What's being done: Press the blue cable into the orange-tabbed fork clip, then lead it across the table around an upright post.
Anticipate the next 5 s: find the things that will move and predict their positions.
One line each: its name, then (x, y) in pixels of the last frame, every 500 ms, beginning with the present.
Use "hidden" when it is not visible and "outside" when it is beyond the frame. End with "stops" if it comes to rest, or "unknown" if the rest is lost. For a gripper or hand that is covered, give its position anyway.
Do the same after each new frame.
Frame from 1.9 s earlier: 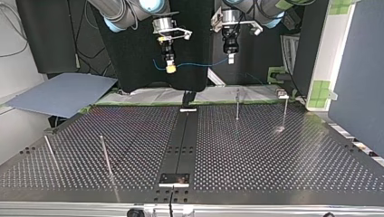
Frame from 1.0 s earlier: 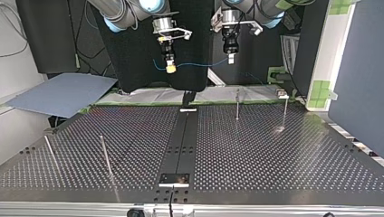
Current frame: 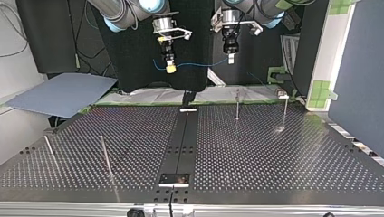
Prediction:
robot's left gripper: (231, 63) (231, 63) (231, 63) (231, 63) (231, 63) (231, 63) (230, 59) (230, 58) (230, 58) (227, 60) (221, 64)
robot's right gripper: (172, 69) (172, 69) (172, 69) (172, 69) (172, 69) (172, 69) (172, 69) (172, 69) (176, 58) (176, 59) (178, 67)

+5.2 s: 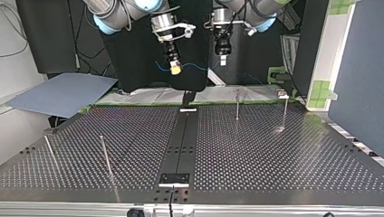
blue cable: (210, 68) (215, 64) (217, 70) (220, 78) (223, 77) (222, 79) (222, 82) (222, 86) (222, 89) (223, 91) (219, 96)
robot's left gripper: (224, 65) (236, 63) (241, 73) (249, 80) (249, 75) (249, 81) (249, 83) (249, 90) (251, 95) (251, 99) (251, 105)
robot's right gripper: (177, 69) (179, 71) (183, 72) (187, 79) (191, 81) (193, 80) (190, 85) (190, 87) (191, 88) (191, 92) (184, 97)

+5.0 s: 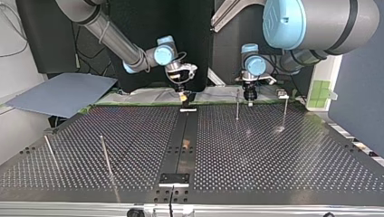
robot's left gripper: (251, 105) (254, 106) (253, 104) (255, 96) (251, 85) (246, 85) (250, 75) (252, 73) (247, 83) (246, 79) (242, 82)

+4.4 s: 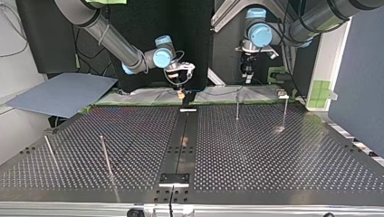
robot's left gripper: (247, 79) (243, 81) (239, 83) (239, 82) (242, 80) (242, 80) (234, 79) (230, 87) (227, 93) (226, 97) (225, 98)

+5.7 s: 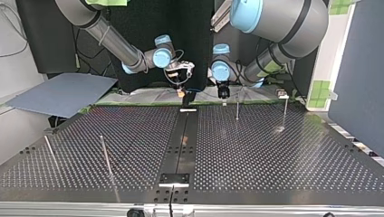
blue cable: (217, 95) (216, 95) (215, 94) (213, 95) (210, 99) (207, 107) (202, 116) (197, 126) (191, 135) (181, 146) (171, 156)
robot's left gripper: (225, 102) (222, 101) (226, 100) (222, 98) (209, 101) (206, 111) (204, 121) (204, 129) (203, 138) (196, 151) (186, 164)
robot's right gripper: (182, 93) (180, 94) (178, 94) (174, 97) (171, 104) (166, 116) (158, 128) (146, 140) (139, 144) (121, 149) (97, 152)

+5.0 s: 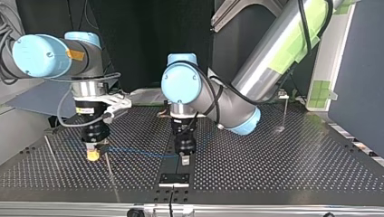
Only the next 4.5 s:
blue cable: (171, 156) (153, 156) (141, 156) (138, 159) (134, 161) (136, 160) (139, 158) (142, 155) (143, 151) (145, 147)
robot's left gripper: (186, 164) (166, 159) (154, 167) (144, 168) (136, 172) (140, 165) (144, 161) (146, 159) (147, 150) (149, 151)
robot's right gripper: (97, 152) (58, 156) (51, 156) (44, 154) (42, 152) (41, 149) (57, 145) (82, 136) (94, 125) (102, 113)

